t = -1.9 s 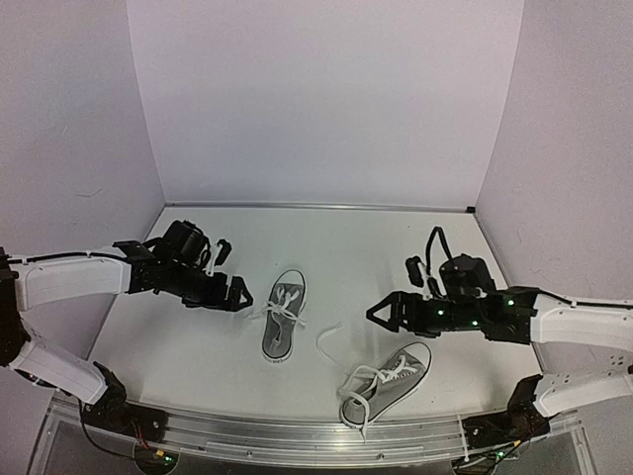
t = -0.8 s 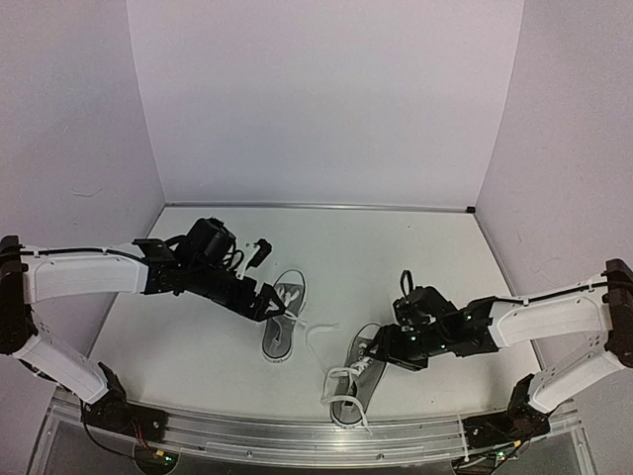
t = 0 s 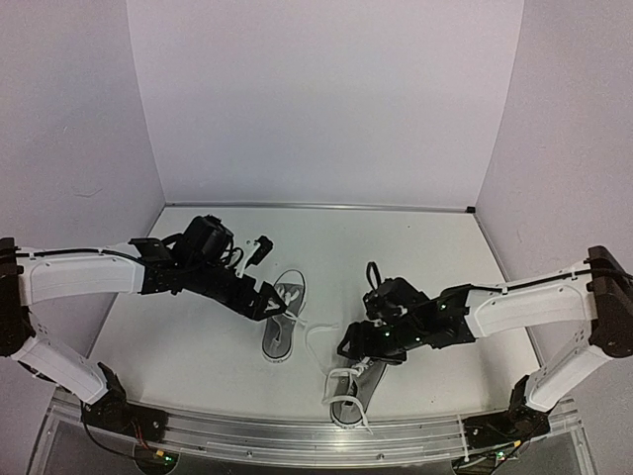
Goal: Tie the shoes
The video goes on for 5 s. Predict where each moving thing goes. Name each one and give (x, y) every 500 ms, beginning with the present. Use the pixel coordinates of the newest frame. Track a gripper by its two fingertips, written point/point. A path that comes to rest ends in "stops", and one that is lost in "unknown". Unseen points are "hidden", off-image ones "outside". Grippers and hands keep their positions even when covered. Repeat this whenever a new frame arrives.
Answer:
grey sneaker with loose white laces: (359, 375) (361, 370) (373, 329) (337, 295) (331, 299) stops
left gripper: (285, 312)/(287, 308) (284, 306)/(285, 302) (284, 309)/(285, 305) (292, 309)/(294, 305) (295, 317)/(298, 314) (294, 322)/(297, 318) (295, 332)/(299, 327) (301, 340)/(308, 337) (301, 338)/(308, 337) (300, 334)/(305, 333) (301, 322)/(306, 321)
right gripper: (338, 354)/(337, 349) (350, 356)/(349, 351) (372, 316)/(369, 311) (354, 291)/(349, 285) (353, 291)/(351, 286) (347, 318)/(345, 313) (353, 325)/(351, 322) (385, 291)/(384, 287) (407, 276)/(406, 272) (425, 269)/(424, 265) (420, 269)/(419, 265)

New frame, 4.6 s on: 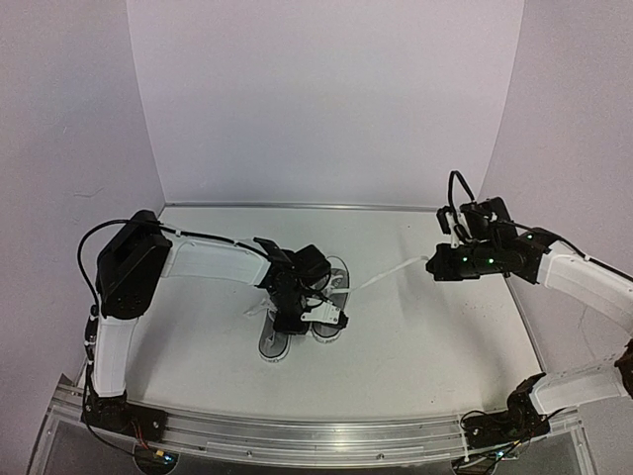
grey sneaker with loose white laces: (330, 300) (330, 300) (330, 300) (330, 300) (330, 300) (337, 301) (343, 302) (358, 314) (350, 317) stops
left gripper: (299, 333)/(304, 332) (303, 318)/(307, 317) (306, 303)/(310, 301) (300, 283)/(303, 280) (279, 256)/(280, 253) (274, 248)/(275, 245) (277, 254)/(278, 251) (279, 252)/(280, 249) (277, 255)/(278, 252) (288, 296)/(289, 293) (295, 334)/(296, 331)
right gripper: (426, 268)/(425, 264) (417, 269)/(416, 265) (408, 270)/(407, 267) (413, 262)/(412, 258) (440, 240)/(439, 236) (451, 226)/(450, 222) (441, 240)/(441, 236) (451, 212)/(451, 208) (449, 228)/(449, 224) (430, 235)/(430, 231) (352, 241)/(352, 237)

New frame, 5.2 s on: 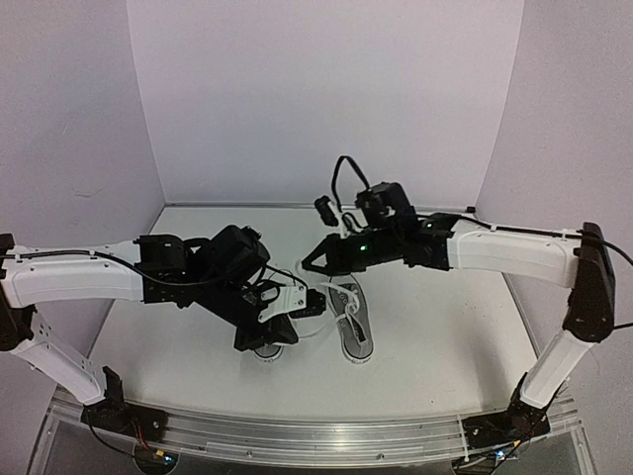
left gripper: (297, 342)/(299, 339) (289, 353)/(291, 350) (290, 355)/(292, 352) (293, 357)/(295, 355) (295, 358)/(297, 357) (299, 355)/(301, 353) (304, 346)/(306, 343) (305, 344)/(306, 341) (306, 336)/(307, 333) (309, 319)/(310, 316) (316, 305)/(316, 301)
right gripper: (302, 266)/(302, 262) (282, 297)/(281, 293) (324, 276)/(322, 271) (317, 293)/(314, 288) (315, 311)/(311, 306) (323, 324)/(318, 319) (326, 313)/(323, 309) (328, 317)/(325, 313) (330, 317)/(327, 314) (331, 308)/(330, 305) (335, 300)/(335, 297)

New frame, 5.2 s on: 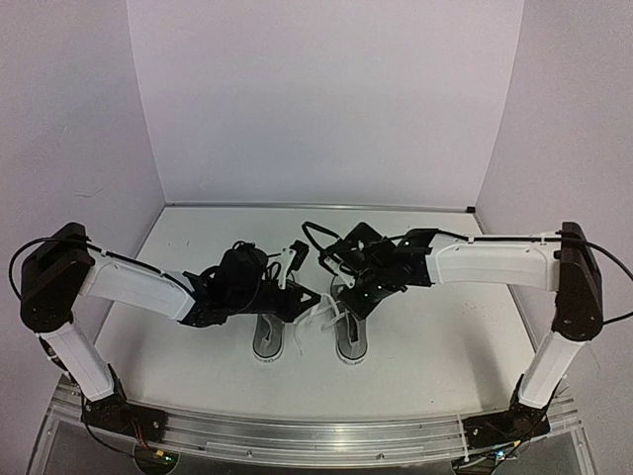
left gripper: (319, 300)/(320, 296) (325, 287)/(326, 283) (335, 281)/(334, 277) (340, 281)/(338, 277) (345, 292)/(343, 287) (339, 288)/(338, 283) (339, 281)/(337, 276) (341, 294)/(341, 288) (338, 312)/(343, 303) (339, 319)/(346, 310) (346, 318)/(352, 311)
right gripper: (338, 298)/(337, 295) (341, 301)/(340, 298) (341, 301)/(340, 298) (342, 302)/(341, 299) (345, 301)/(344, 298) (345, 302)/(344, 299) (343, 303)/(342, 300) (343, 304)/(342, 301) (345, 303)/(344, 300) (346, 302)/(345, 299) (356, 292)/(355, 288)

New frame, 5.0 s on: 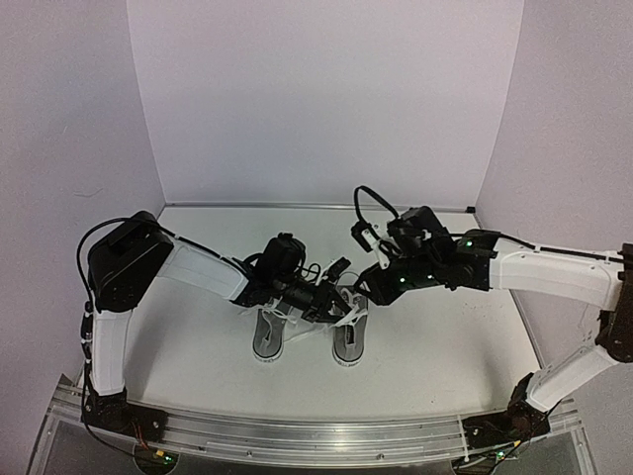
left gripper: (346, 318)/(352, 311) (348, 318)/(355, 310) (348, 315)/(355, 308) (346, 313)/(353, 306) (327, 312)/(332, 307) (312, 322)/(317, 317) (308, 347)/(315, 341) (313, 339)/(319, 334) (304, 338)/(310, 330) (307, 342)/(314, 338) (308, 335)/(314, 332)
right gripper: (355, 290)/(354, 286) (369, 319)/(368, 315) (365, 316)/(365, 312) (362, 312)/(362, 308) (367, 307)/(367, 303) (371, 304)/(370, 301) (374, 305)/(373, 302) (376, 303)/(375, 300) (383, 304)/(382, 301) stops

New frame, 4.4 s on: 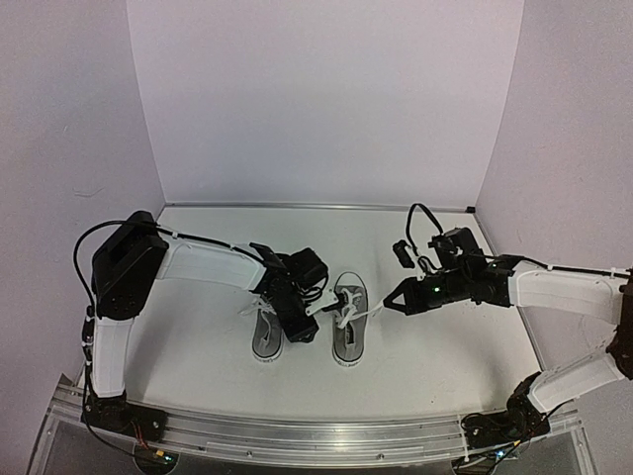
left gripper: (307, 342)/(314, 338) (308, 336)/(314, 333) (309, 330)/(314, 327) (309, 325)/(313, 322) (270, 280)/(272, 277) (242, 298)/(245, 294) (223, 292)/(226, 288) (220, 295)/(223, 292) (220, 294)/(223, 291) (220, 296)/(223, 293) (236, 267)/(241, 262)
right gripper: (384, 305)/(383, 302) (385, 306)/(384, 303) (386, 307)/(385, 305) (387, 309)/(387, 306) (405, 318)/(404, 315) (428, 317)/(427, 314) (431, 326)/(430, 323) (409, 347)/(409, 344) (408, 342)/(408, 339) (413, 337)/(412, 333) (403, 284)/(403, 279)

